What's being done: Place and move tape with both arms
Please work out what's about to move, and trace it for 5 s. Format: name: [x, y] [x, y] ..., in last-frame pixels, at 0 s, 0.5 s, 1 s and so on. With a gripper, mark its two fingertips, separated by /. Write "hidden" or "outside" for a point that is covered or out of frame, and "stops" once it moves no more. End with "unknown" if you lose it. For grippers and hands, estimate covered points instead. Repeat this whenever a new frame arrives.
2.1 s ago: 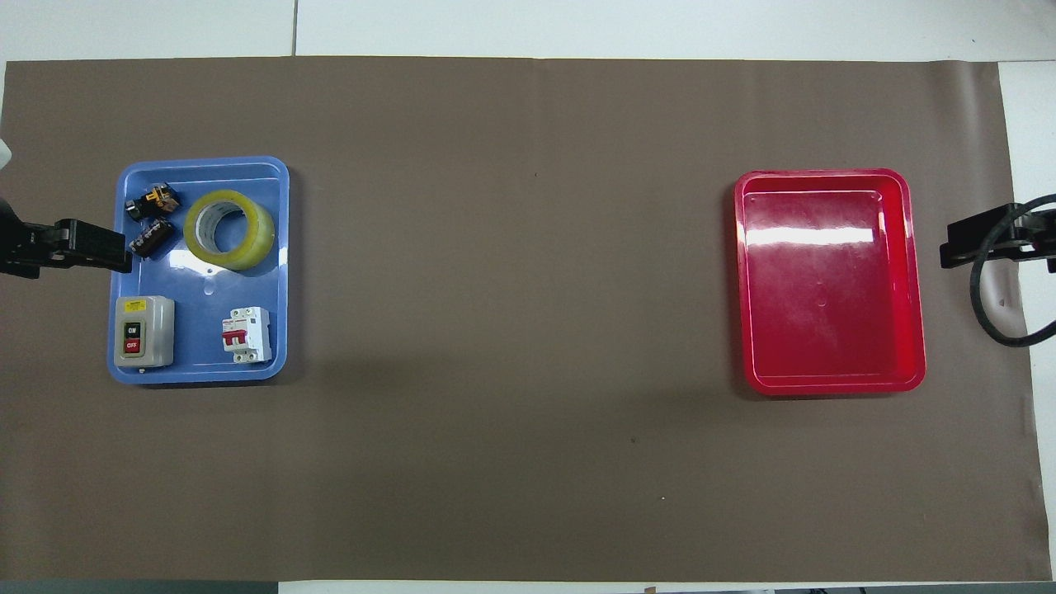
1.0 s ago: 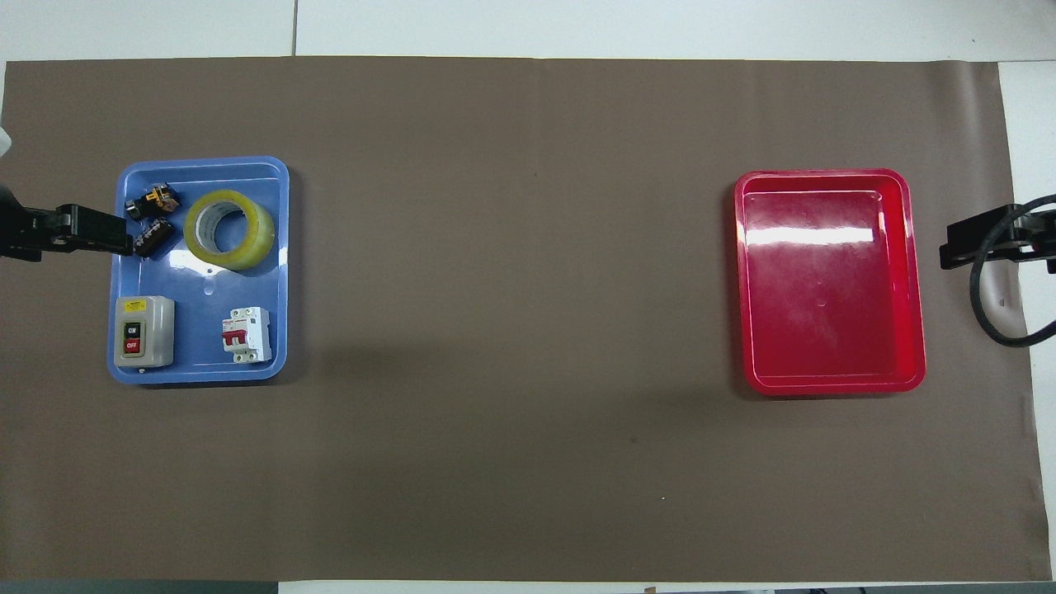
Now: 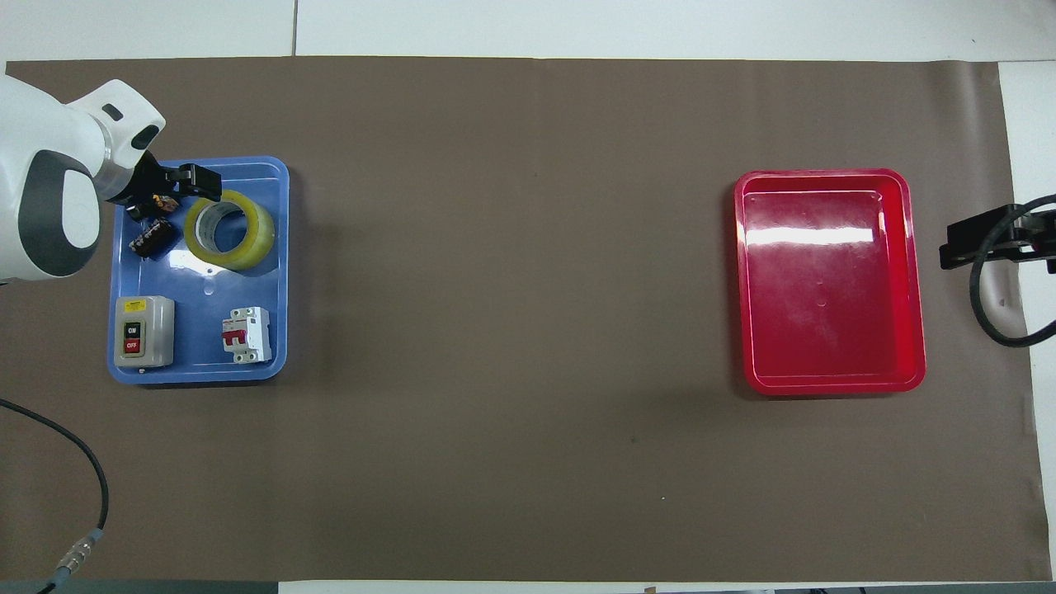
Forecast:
yellow tape roll: [229, 229] [229, 229] [229, 229] [226, 220] [303, 210] [444, 242] [527, 284] stops
robot's left gripper: [208, 189]/[145, 193] [220, 213]/[162, 217] [207, 215]/[177, 217] [186, 217]/[172, 218] [253, 204]/[238, 206] [451, 252]/[437, 256] [502, 283]/[489, 286] [512, 281]/[480, 290] [423, 250]/[357, 265] [235, 235]/[158, 247] [91, 241]/[4, 251]
robot's right gripper: [1053, 260]/[951, 256] [1053, 260]/[951, 256] [1053, 260]/[951, 256] [1053, 260]/[951, 256] [1053, 260]/[951, 256] [1053, 260]/[951, 256] [1053, 260]/[951, 257] [1052, 261]/[950, 257] [1051, 260]/[950, 256] [923, 231]/[829, 239] [672, 232]/[598, 236]

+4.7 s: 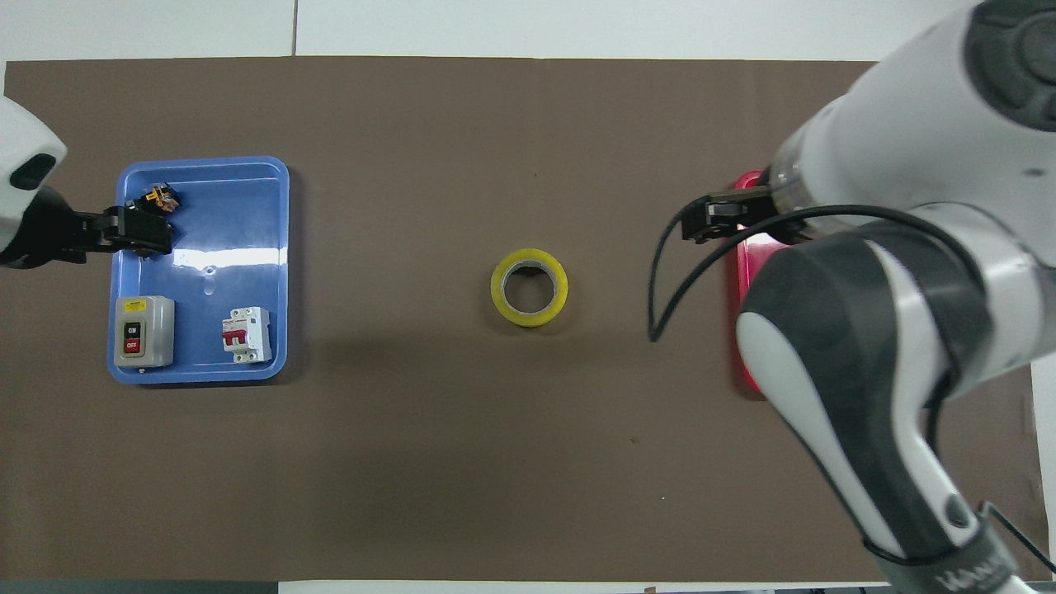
yellow tape roll: [530, 287] [530, 287] [530, 287] [530, 287] [530, 287] [543, 281] [684, 236] [794, 244] [834, 263] [829, 271] [825, 274]
robot's left gripper: [161, 239]/[79, 249] [98, 249]/[11, 259] stops
robot's right gripper: [787, 227]/[703, 233] [647, 236]/[577, 241] [590, 267]/[531, 277] [590, 279]/[536, 290] [581, 280]/[542, 288] [575, 282]/[562, 284] [713, 230]/[697, 231] [846, 229]/[831, 231] [873, 254]/[859, 258] [861, 262]/[848, 266] [863, 262]/[842, 266]

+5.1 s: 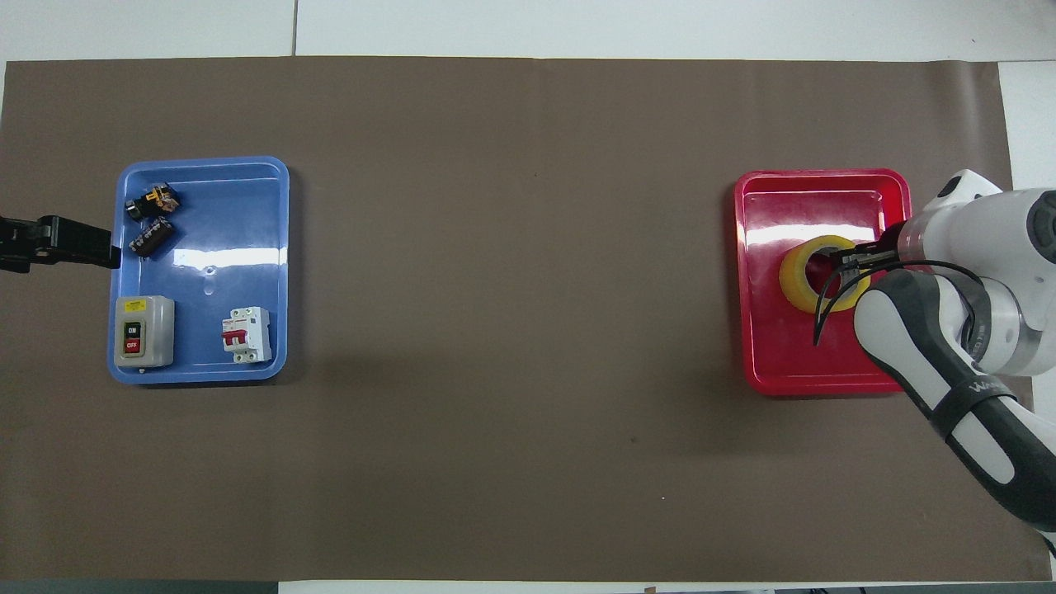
robot's right gripper: [874, 251]/[839, 257] [920, 202]/[844, 200] [1054, 240]/[955, 228] outside/[967, 246] [1040, 266]/[936, 257] [1038, 263]/[934, 258] outside/[955, 258] stops

